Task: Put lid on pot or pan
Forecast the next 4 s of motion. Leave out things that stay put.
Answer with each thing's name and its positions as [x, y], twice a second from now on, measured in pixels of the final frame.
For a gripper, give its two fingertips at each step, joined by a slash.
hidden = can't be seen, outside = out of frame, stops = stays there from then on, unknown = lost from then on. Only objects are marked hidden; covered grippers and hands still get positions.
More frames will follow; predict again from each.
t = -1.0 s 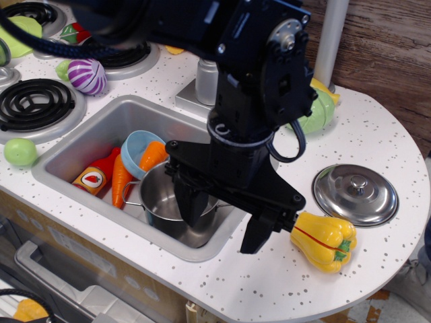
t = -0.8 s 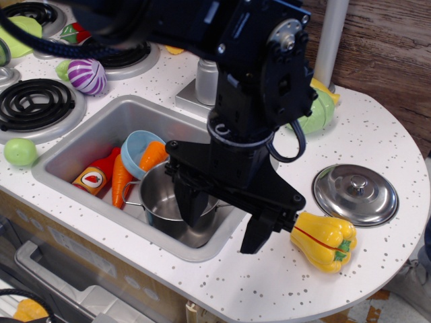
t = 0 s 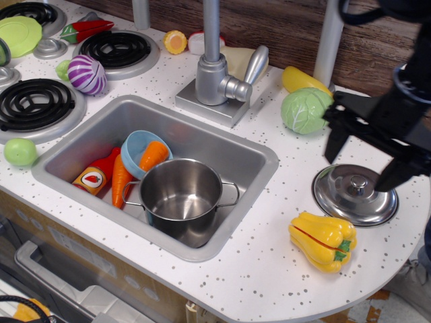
silver pot lid: [355, 194] [355, 194] [355, 194] [354, 194] [349, 191] [297, 171] [199, 159] [168, 186] [177, 190]
black robot gripper: [330, 161]/[379, 190] [340, 166]/[387, 190] [335, 174]/[380, 193] [330, 181]/[368, 199] [339, 187]/[358, 195] [288, 166]/[303, 174] [191, 155]/[203, 163] [159, 183]/[170, 189] [168, 188]/[178, 193]

